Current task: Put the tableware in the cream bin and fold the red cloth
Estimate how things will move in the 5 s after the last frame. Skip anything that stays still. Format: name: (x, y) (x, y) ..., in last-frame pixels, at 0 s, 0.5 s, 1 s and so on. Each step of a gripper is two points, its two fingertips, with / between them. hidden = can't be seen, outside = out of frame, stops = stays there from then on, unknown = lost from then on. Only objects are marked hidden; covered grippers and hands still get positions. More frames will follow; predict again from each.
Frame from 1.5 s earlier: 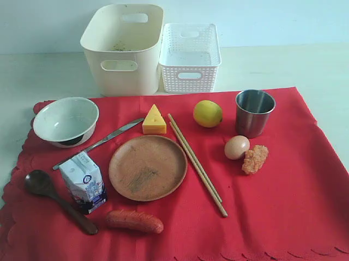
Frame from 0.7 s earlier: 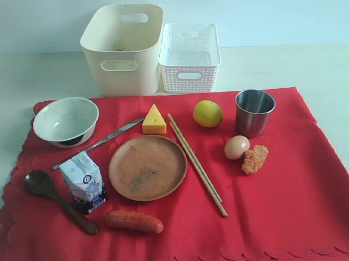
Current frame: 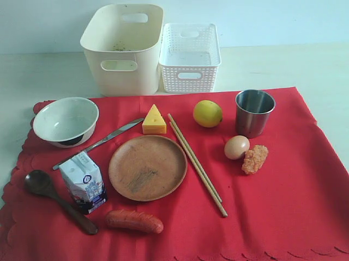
yellow lemon: (208, 114) (208, 114) (208, 114) (208, 114) (208, 114) (208, 114) (208, 114) (208, 114) (206, 119) (201, 94) (193, 52)
robot's right gripper: outside outside outside outside (326, 46)/(326, 46) (256, 60)/(256, 60) (210, 78)/(228, 62) (199, 105)/(216, 88) (191, 124)/(205, 109) (186, 98)/(202, 84) (172, 29)/(193, 16)

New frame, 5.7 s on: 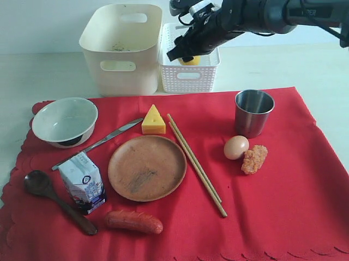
yellow cheese wedge: (154, 121) (154, 121) (154, 121) (154, 121) (154, 121) (154, 121) (154, 121) (155, 119) (157, 96) (177, 45) (194, 29)
robot's right gripper: (176, 55)/(196, 45) (177, 57)/(198, 46) (177, 35)/(203, 25) (175, 56)/(203, 48) (130, 89)/(158, 76) (131, 111)/(158, 96) (137, 122)/(163, 108) (142, 128)/(162, 117) (138, 107)/(160, 95) (154, 52)/(177, 35) (188, 13)/(212, 6)

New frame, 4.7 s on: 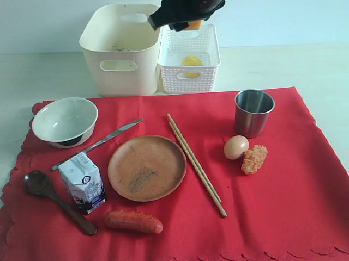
yellow cheese wedge: (190, 21) (196, 34) (199, 43) (197, 47) (196, 51) stops
robot's right gripper: (170, 25)/(194, 12) (192, 30)/(214, 24) (182, 38)/(202, 33) (183, 45)/(201, 39) (186, 47)/(210, 39) (204, 33)/(232, 23) (206, 21)/(238, 13) (207, 57)/(242, 46) (225, 99)/(262, 78) (229, 107)/(265, 86) (229, 107)/(265, 85)

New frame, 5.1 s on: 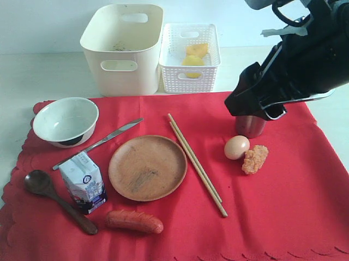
small milk carton: (83, 183) (83, 183) (83, 183) (83, 183) (83, 183) (83, 183) (83, 183) (86, 136) (119, 52) (178, 17) (197, 17)
robot's right gripper: (228, 107)/(265, 85) (227, 105)/(264, 83) (195, 114)/(228, 93) (150, 145)/(175, 122) (70, 164)/(104, 126) (46, 185)/(88, 143) (66, 195)/(94, 168) (55, 157)/(82, 132) (104, 26)/(136, 11) (170, 6)/outside (190, 8)/(214, 1)

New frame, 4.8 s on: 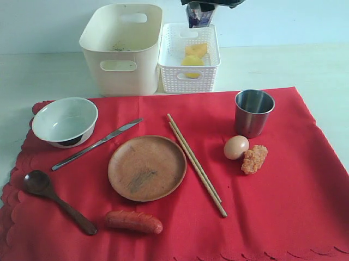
small milk carton: (200, 11) (193, 27) (185, 43) (178, 56) (175, 56) stops
robot's right gripper: (189, 3)/outside (182, 28)/(204, 22) (175, 39)/(194, 33) (169, 48)/(197, 39) (174, 30)/(206, 20) (217, 21)/(254, 8) (261, 77)/(300, 60) (242, 115)/(279, 104) (244, 160)/(276, 145) (239, 163)/(269, 148) (239, 173)/(268, 159)

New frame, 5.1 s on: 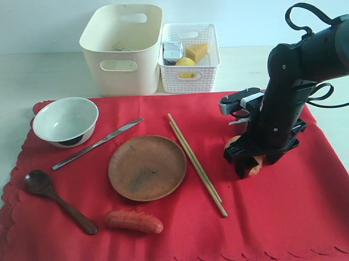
fried chicken nugget: (255, 161) (263, 162) hidden (203, 46) (204, 52) (205, 59) (206, 66) (202, 73) hidden hidden hidden
brown egg: (237, 147) (211, 141) stops
robot's right gripper: (239, 174)/(268, 160) (252, 178)/(266, 172) (258, 151)/(273, 144) (208, 83)/(223, 79) (191, 56)/(203, 53) (188, 57)/(199, 54) (187, 51)/(213, 45) (203, 36)/(228, 32) (214, 54)/(240, 50) (199, 86)/(225, 78) (185, 124)/(207, 110)

